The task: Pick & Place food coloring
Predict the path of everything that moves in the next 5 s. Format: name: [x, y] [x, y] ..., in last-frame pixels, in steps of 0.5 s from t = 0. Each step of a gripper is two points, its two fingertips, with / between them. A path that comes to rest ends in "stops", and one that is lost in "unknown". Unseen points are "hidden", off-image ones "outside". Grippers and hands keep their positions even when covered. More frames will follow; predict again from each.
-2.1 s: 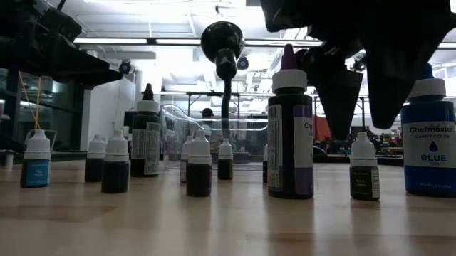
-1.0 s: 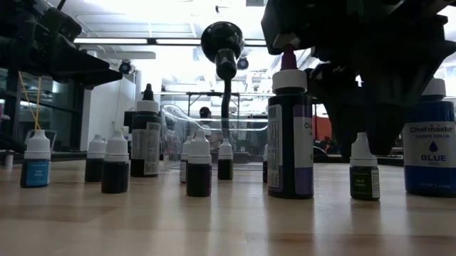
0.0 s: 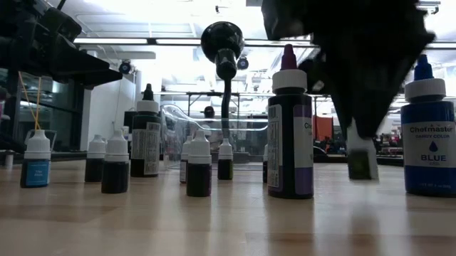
small dark green food coloring bottle: [362, 149] [327, 72] [284, 40] [262, 71] hidden hidden hidden hidden hidden hidden hidden
robot's right gripper: [360, 139]/[353, 141] [334, 49]/[330, 54] [274, 14]/[274, 17] [256, 73]/[258, 74] [275, 103]/[278, 103] [280, 134]/[283, 135] [277, 140]/[280, 141] [277, 140]/[281, 141] [276, 140]/[282, 141] [273, 136]/[279, 137] [261, 85]/[266, 87]

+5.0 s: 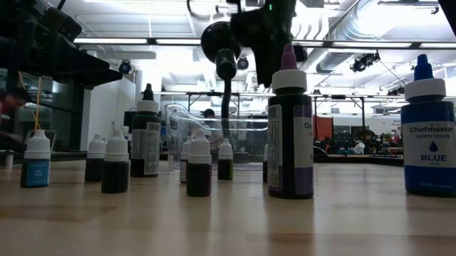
robot's right gripper: [261, 85]/[266, 87] [282, 48]/[287, 54] [303, 67]/[308, 72] [289, 81]/[302, 90] [271, 114]/[290, 124] [266, 142]/[285, 147] [259, 144]/[279, 149] [259, 152]/[279, 157] [262, 153]/[278, 157] [267, 154]/[276, 156] [270, 154]/[274, 155]

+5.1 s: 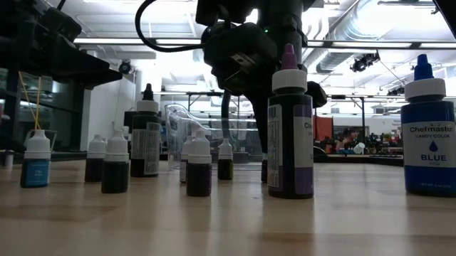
small dark food coloring bottle with white cap: [269, 164] [267, 143] [261, 110] [250, 74] [232, 45] [241, 83] [260, 134] [264, 142] [264, 145] [262, 150] [260, 153]
robot's right gripper: [271, 155]/[276, 156] [274, 155]/[277, 156] [274, 135]/[277, 136] [247, 53]/[249, 57] [232, 29]/[234, 31] [244, 81]/[247, 82] [259, 127]/[261, 127] [264, 137]/[267, 138] [263, 139]/[266, 139] [261, 143]/[264, 143] [257, 147]/[263, 147]

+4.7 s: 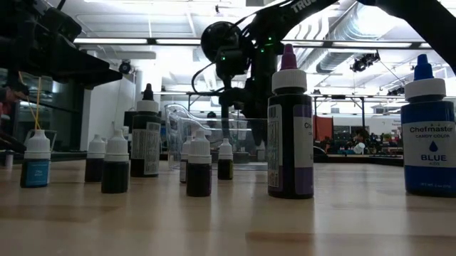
robot's right gripper: [259, 146]/[262, 146] [257, 146]/[264, 147] [257, 127]/[267, 129] [254, 57]/[257, 61] outside/[238, 5] outside/[229, 15] [237, 86]/[226, 93] [236, 128]/[227, 132] [233, 138]/[226, 141] [230, 152]/[223, 154] [230, 153]/[225, 154]

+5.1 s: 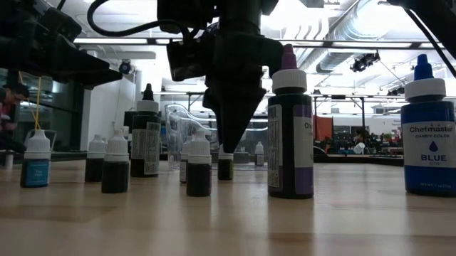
small yellow-green food coloring bottle: [225, 161] [223, 141] [218, 74] [215, 51] [220, 43] [255, 72] [259, 121] [261, 136] [264, 141] [262, 150] [262, 151]
robot's right gripper: [229, 153]/[226, 154] [225, 132]/[224, 133] [220, 63]/[220, 66] [216, 36]/[218, 40] [214, 27]/[217, 30] [260, 66]/[262, 67] [256, 114]/[259, 115] [263, 135]/[266, 135] [262, 136]/[266, 137] [261, 143]/[264, 144] [260, 146]/[264, 146]

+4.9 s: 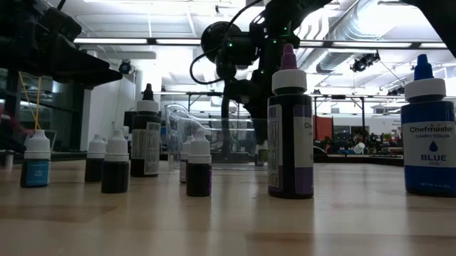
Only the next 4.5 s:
robot's right gripper: [261, 145]/[265, 146] [259, 146]/[265, 147] [256, 127]/[266, 130] [260, 72]/[268, 81] [305, 34]/[306, 47] [375, 18]/[366, 31] [429, 20]/[413, 36] [446, 69]/[417, 86] outside/[418, 85] [453, 65]/[391, 88]

